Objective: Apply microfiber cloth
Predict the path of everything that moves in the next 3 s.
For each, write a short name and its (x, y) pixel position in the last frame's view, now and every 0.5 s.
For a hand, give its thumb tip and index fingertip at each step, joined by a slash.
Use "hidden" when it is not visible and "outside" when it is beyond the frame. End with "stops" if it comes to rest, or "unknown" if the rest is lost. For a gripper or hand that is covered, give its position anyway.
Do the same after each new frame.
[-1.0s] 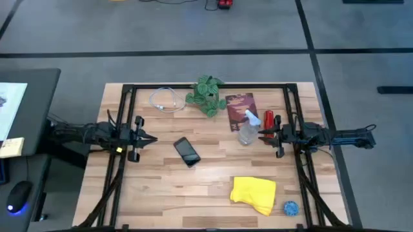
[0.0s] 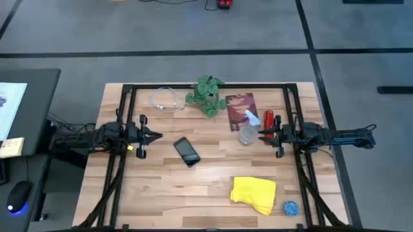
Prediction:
human hand: outside outside (0, 200)/(10, 192) (0, 195)/(12, 184) (1, 196)/(15, 184) stops

